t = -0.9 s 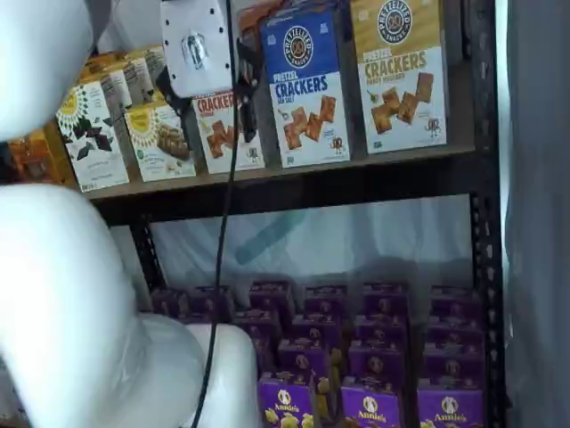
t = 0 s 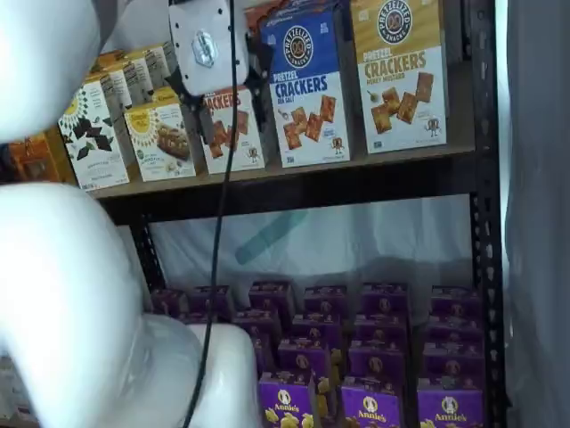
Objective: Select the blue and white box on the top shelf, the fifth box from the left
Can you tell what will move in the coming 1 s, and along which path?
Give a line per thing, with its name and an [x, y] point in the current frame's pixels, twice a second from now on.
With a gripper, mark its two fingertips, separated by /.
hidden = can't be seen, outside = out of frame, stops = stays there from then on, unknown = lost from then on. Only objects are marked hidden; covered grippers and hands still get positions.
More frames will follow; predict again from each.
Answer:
robot gripper: [208, 144]/[262, 131] [225, 100]/[278, 86] [234, 75]/[285, 61]

